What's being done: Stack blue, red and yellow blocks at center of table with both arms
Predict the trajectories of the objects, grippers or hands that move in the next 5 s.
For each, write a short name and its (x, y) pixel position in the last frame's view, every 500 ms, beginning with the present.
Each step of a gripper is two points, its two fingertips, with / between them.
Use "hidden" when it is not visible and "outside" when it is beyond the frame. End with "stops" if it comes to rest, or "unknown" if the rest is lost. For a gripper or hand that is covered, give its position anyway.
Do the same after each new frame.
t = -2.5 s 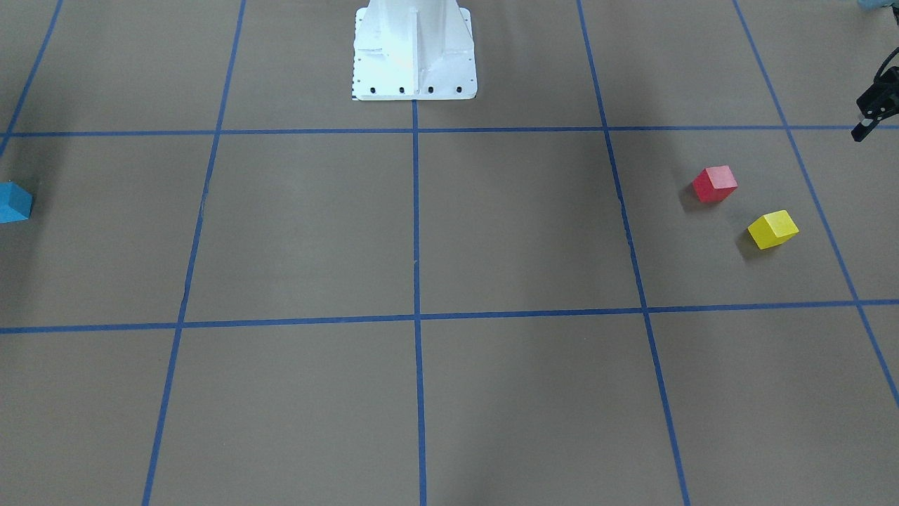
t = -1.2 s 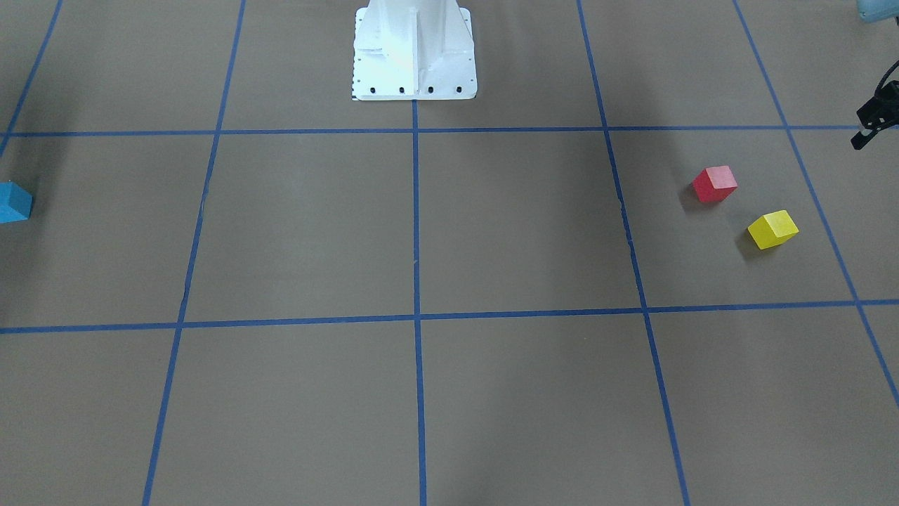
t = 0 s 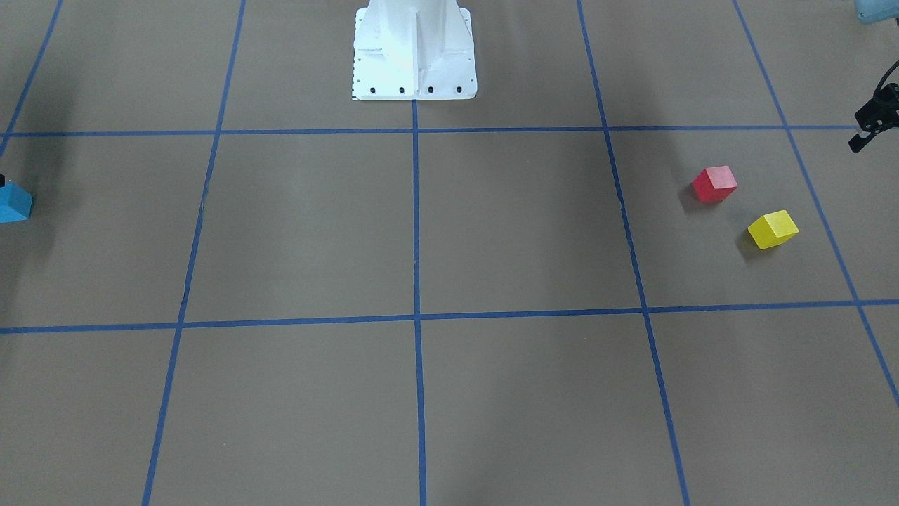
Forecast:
blue block: (13, 202) (13, 202) (13, 202) (13, 202) (63, 207) (174, 217) (285, 226) (374, 240) (424, 251) stops
robot's right gripper: outside (15, 188)/outside (21, 190)/outside (27, 196)/outside (27, 197)/outside (78, 216)/(49, 219) (289, 230)/(262, 230) (431, 241)/(403, 240) (439, 252)/(412, 251) (434, 252)/(408, 252) (431, 250)/(404, 251)

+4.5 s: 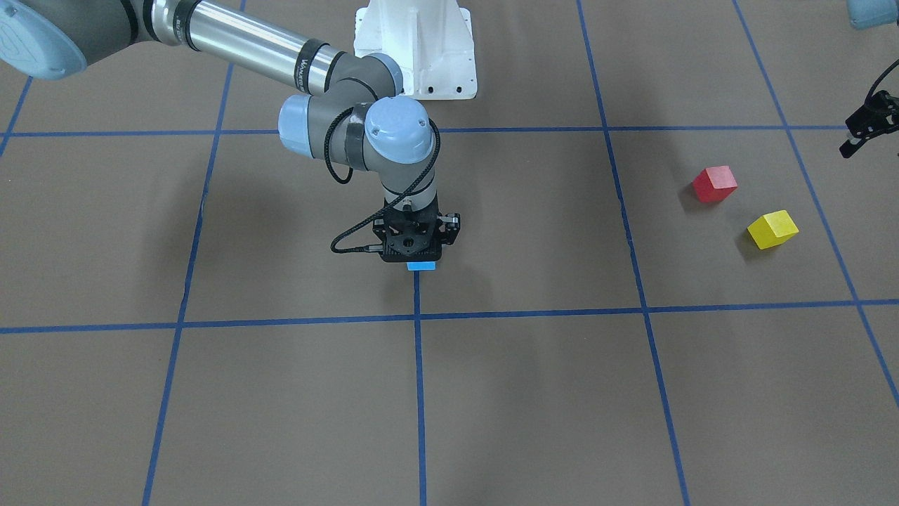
red block: (714, 184) (714, 184) (714, 184) (714, 184) (714, 184) (714, 184) (712, 184) (709, 184) (670, 183) (565, 182) (473, 184)
robot's left gripper: (898, 161)/(845, 155) (898, 161)/(845, 155) (898, 161)/(845, 155) (897, 161)/(843, 155) (822, 179)/(772, 178) (749, 184)/(705, 188) (738, 189)/(698, 191) (725, 188)/(697, 190) (693, 188)/(670, 188) (579, 198)/(552, 200) (468, 196)/(437, 195)
robot's right gripper: (434, 252)/(408, 252) (431, 250)/(404, 251) (428, 251)/(401, 251) (442, 246)/(395, 248) (408, 238)/(358, 241) (326, 223)/(274, 228) (315, 225)/(263, 229) (313, 225)/(261, 229) (303, 225)/(251, 228) (220, 234)/(166, 239) (157, 242)/(99, 249)

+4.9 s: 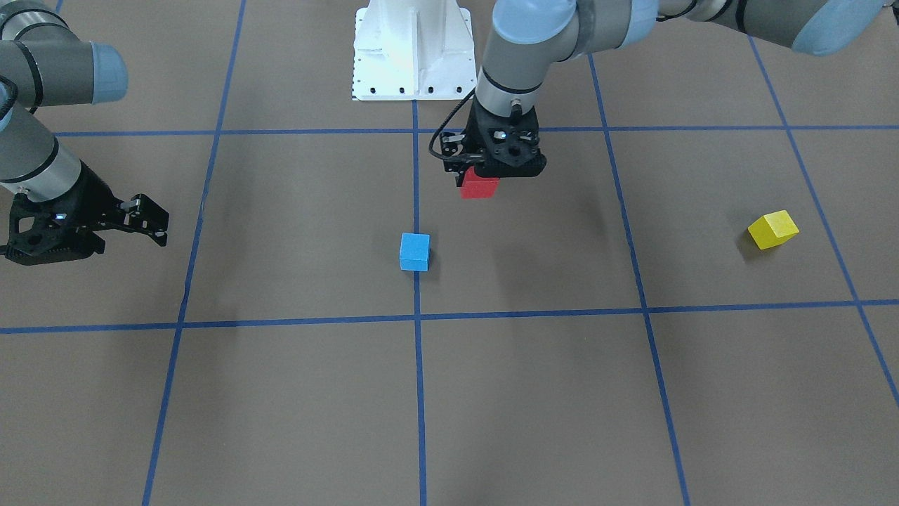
red block: (479, 180) (449, 204) (419, 229) (413, 238) stops
robot's left gripper: (485, 187)/(454, 188) (429, 229)/(398, 224) (428, 242)/(398, 238) (429, 249)/(399, 245) stops

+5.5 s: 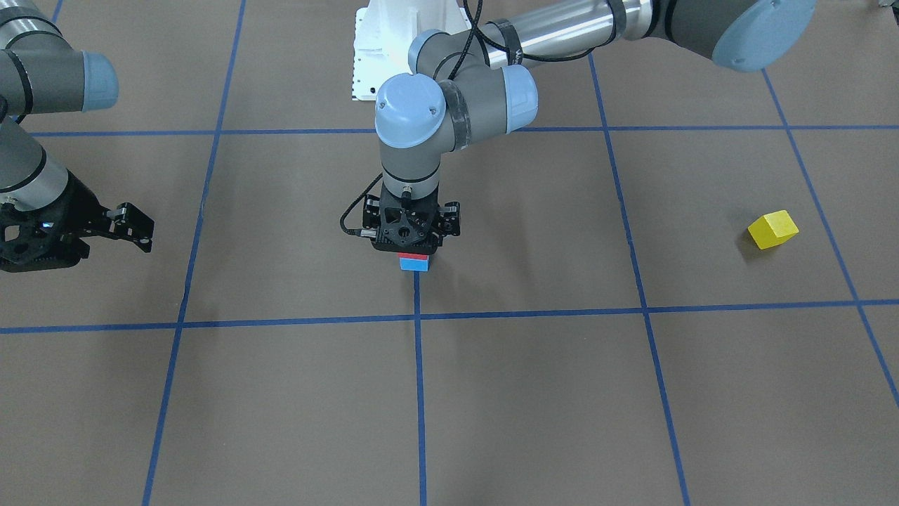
yellow block: (773, 229) (773, 229) (773, 229) (773, 229) (773, 229) (773, 229) (772, 230) (771, 230) (725, 227) (675, 223) (624, 220)
robot's left gripper: (437, 245)/(386, 240) (454, 232)/(400, 227) (596, 200)/(540, 192) (762, 213)/(713, 207) (804, 222)/(760, 221) (806, 224)/(764, 227) (803, 226)/(763, 231) (802, 229)/(761, 235) (794, 231)/(754, 236) (760, 236)/(736, 239) (643, 227)/(617, 228)

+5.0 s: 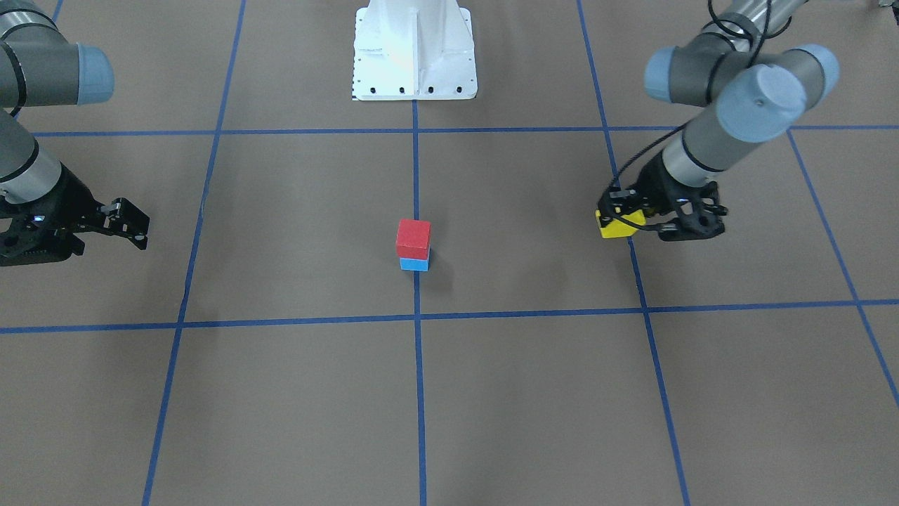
yellow block: (620, 219) (467, 188) (419, 208) (411, 218) (410, 224) stops
robot's left gripper: (627, 223)/(600, 225) (477, 190)/(446, 191) (427, 217)/(395, 214) (431, 230)/(399, 228) stops
robot's right gripper: (143, 245)/(84, 250) (120, 245)/(60, 248) (58, 245)/outside (38, 243)/outside stops

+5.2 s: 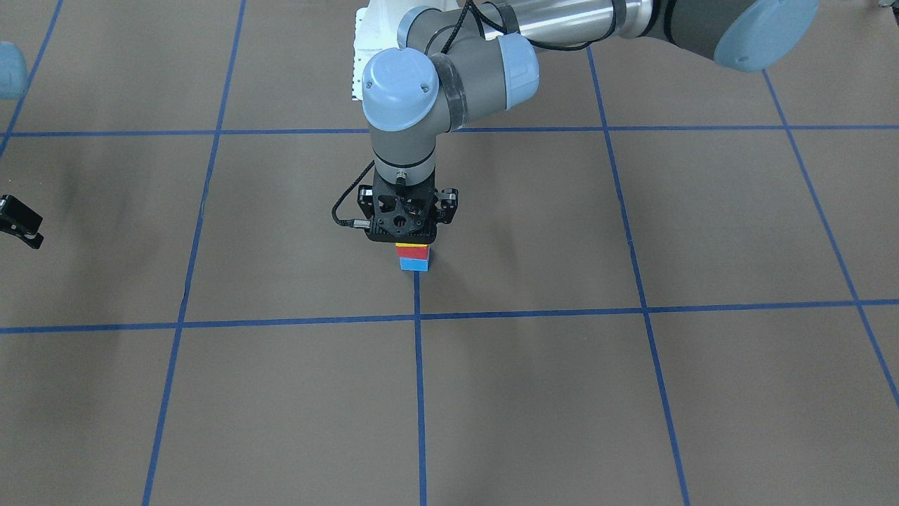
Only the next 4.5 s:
robot's left gripper: (429, 233)/(390, 231) (434, 222)/(378, 218) (546, 164)/(488, 158) (782, 181)/(716, 171) outside/(886, 189) outside outside outside stops
robot's right gripper: (37, 243)/outside (34, 244)/outside outside outside outside outside outside outside outside outside

